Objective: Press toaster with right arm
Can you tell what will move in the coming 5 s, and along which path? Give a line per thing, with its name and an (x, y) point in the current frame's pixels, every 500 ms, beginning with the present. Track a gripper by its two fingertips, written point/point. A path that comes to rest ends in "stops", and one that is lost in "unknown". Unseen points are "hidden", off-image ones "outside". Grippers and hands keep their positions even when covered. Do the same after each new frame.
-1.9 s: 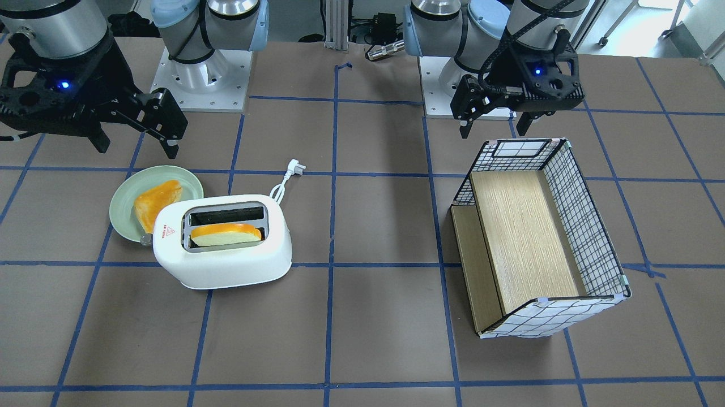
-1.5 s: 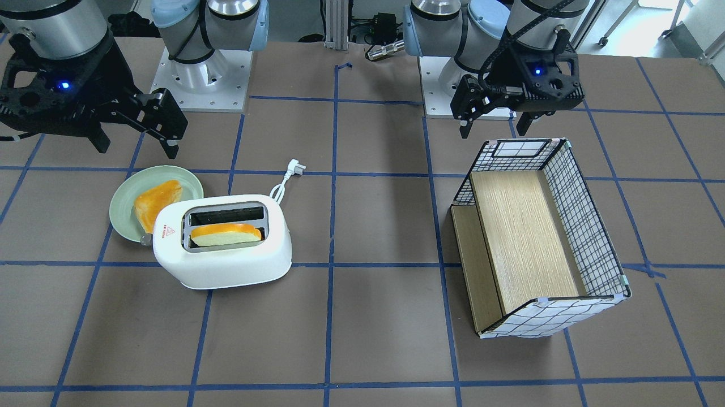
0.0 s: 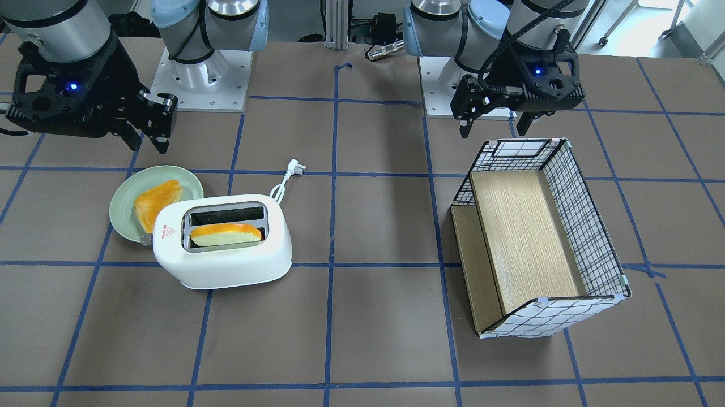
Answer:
robot's right gripper: (165, 149)/(136, 146) (137, 155)/(137, 155) (95, 181)/(95, 181) (102, 214)/(102, 214) (124, 232)/(124, 232) (131, 238)/(131, 238) (141, 240)/(141, 240) (144, 241)/(144, 241) (144, 244)/(144, 244) (148, 246)/(148, 246) (152, 246)/(152, 246)

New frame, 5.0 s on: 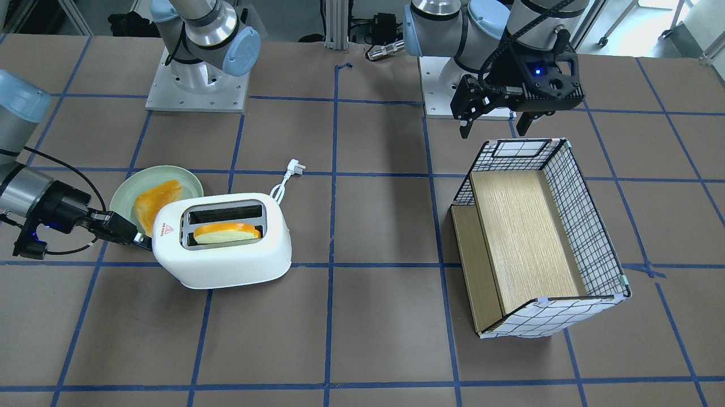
robot's right gripper: (152, 246)/(152, 246) (153, 247)/(153, 247) (153, 248)/(153, 248) (150, 247)/(150, 247) (141, 243)/(141, 243) (110, 239)/(110, 239) (104, 228)/(104, 228) (157, 191)/(157, 191) (181, 151)/(181, 151) (171, 149)/(169, 149) (184, 161)/(145, 156)

